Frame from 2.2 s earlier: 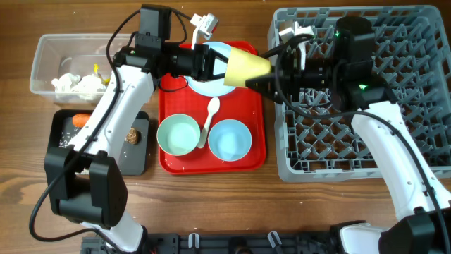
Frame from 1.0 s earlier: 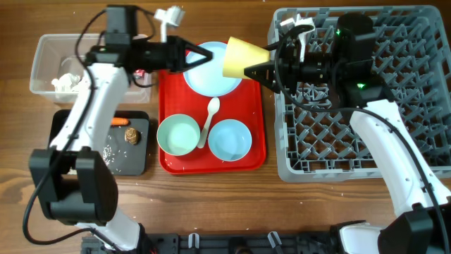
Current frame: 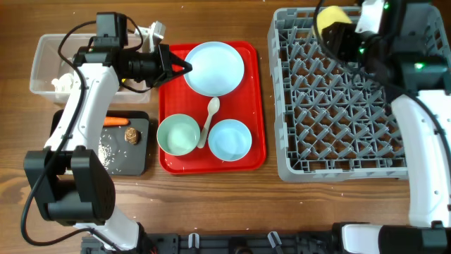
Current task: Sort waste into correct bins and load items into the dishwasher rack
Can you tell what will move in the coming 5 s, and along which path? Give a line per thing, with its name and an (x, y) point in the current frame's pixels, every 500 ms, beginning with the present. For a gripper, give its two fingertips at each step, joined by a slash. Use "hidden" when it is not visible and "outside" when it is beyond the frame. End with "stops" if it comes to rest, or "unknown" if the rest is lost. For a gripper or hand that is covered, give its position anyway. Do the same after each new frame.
yellow cup: (333, 23) (326, 42) (324, 56) (324, 63) (324, 69) (322, 72) (322, 73) (321, 75) (322, 80) stops
robot's left gripper: (190, 68)/(190, 68) (184, 75)/(184, 75) (188, 79)/(188, 79) (186, 81)/(186, 81) (186, 83)/(186, 83) (185, 84)/(185, 84) (184, 84)/(184, 84) (184, 83)/(185, 83) (184, 83)/(185, 83) (184, 85)/(184, 85) (186, 89)/(187, 88)
robot's right gripper: (326, 32)/(348, 34) (318, 49)/(339, 51) (317, 55)/(338, 55) (318, 66)/(338, 66) (317, 66)/(338, 66) (315, 70)/(335, 71) (315, 71)/(335, 71) (311, 74)/(336, 74) (310, 72)/(340, 72) (324, 75)/(331, 76) (287, 83)/(299, 84)

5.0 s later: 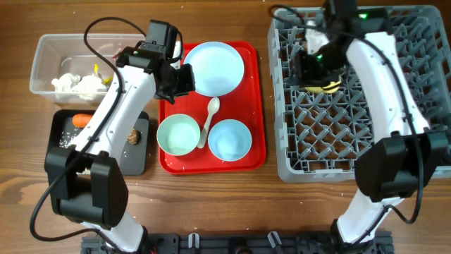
green bowl: (178, 135) (178, 135) (178, 135) (179, 133) (181, 130) (183, 128) (187, 107) (209, 104) (212, 103) (216, 104) (219, 104)
robot's left gripper: (186, 89)/(187, 88) (182, 94)/(182, 94) (166, 111)/(178, 109) (156, 129)/(169, 127) (156, 138)/(164, 136) (162, 135)/(162, 135) (167, 114)/(167, 114) (188, 109)/(188, 109) (192, 109)/(192, 109) (196, 109)/(196, 109) (199, 110)/(199, 110)
robot's right gripper: (287, 83)/(299, 84) (252, 101)/(267, 98) (246, 107)/(264, 104) (246, 107)/(264, 104) (246, 107)/(264, 104) (243, 104)/(262, 100) (233, 93)/(254, 89) (218, 98)/(238, 91) (218, 97)/(237, 90) (221, 98)/(234, 93) (233, 96)/(234, 95)

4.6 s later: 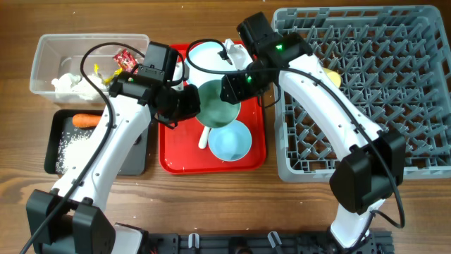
green bowl: (217, 104) (220, 104) (219, 99) (216, 92) (229, 57) (273, 14) (320, 7) (367, 8) (374, 13) (378, 19) (380, 22)
robot's left gripper: (197, 110)/(197, 110) (199, 110)/(199, 110) (196, 106)/(204, 104) (189, 93)/(197, 90) (180, 77)/(189, 74) (172, 77)/(194, 68) (167, 78)/(197, 66) stops
robot's right gripper: (222, 98)/(233, 94) (233, 96)/(234, 95) (232, 93)/(233, 93) (230, 85)/(230, 84) (246, 51)/(246, 51) outside outside outside (396, 9)/(396, 9) (395, 16)/(395, 16) (404, 16)/(404, 16)

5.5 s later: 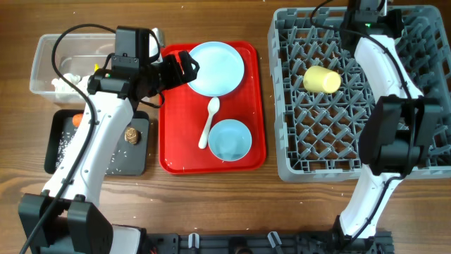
green bowl: (381, 25) (370, 27) (366, 30) (353, 42) hidden (340, 56) (340, 56) (340, 56) (340, 56) (340, 56) hidden
robot's right gripper: (402, 25)/(402, 25) (385, 26)/(385, 26) (377, 32)/(377, 32) (352, 43)/(369, 37) (324, 54)/(346, 45) (340, 37)/(347, 36) (359, 45)/(360, 45) (350, 52)/(350, 53) (349, 52)/(350, 53) (342, 53)/(343, 53) (325, 54)/(328, 54)

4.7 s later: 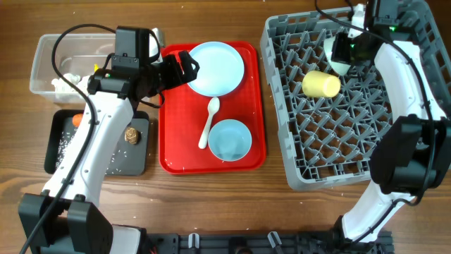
robot's left gripper: (166, 77)/(196, 66) (166, 77)/(196, 66) (166, 77)/(196, 66) (166, 77)/(196, 66) (166, 77)/(196, 66) (166, 77)/(196, 66) (166, 77)/(196, 66) (166, 77)/(196, 66) (166, 77)/(196, 66) (166, 77)/(196, 65) (174, 109)/(188, 103)
robot's right gripper: (335, 53)/(337, 53) (308, 51)/(318, 50) (277, 67)/(291, 61) (275, 79)/(288, 74) (275, 78)/(283, 75) (275, 76)/(278, 75) (275, 66)/(277, 66) (272, 64)/(279, 62) (267, 62)/(284, 57) (264, 86)/(283, 84) (265, 91)/(283, 89)

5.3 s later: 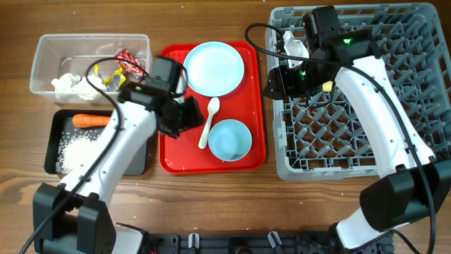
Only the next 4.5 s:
blue bowl: (230, 140) (230, 140) (230, 140) (231, 140) (234, 136) (236, 129) (235, 122) (235, 119) stops
robot's left gripper: (187, 126)/(203, 121) (198, 138)/(214, 134) (199, 142)/(211, 138) (209, 146)/(215, 145) (212, 145)/(212, 145) (216, 131)/(216, 131) (214, 127)/(214, 127) (215, 123)/(215, 123) stops
robot's right gripper: (265, 93)/(284, 91) (265, 93)/(284, 91) (265, 94)/(284, 92) (265, 94)/(284, 92) (265, 94)/(284, 92) (248, 106)/(266, 101) (249, 108)/(268, 101) (248, 107)/(263, 101) (249, 109)/(258, 106) (250, 109)/(257, 107)

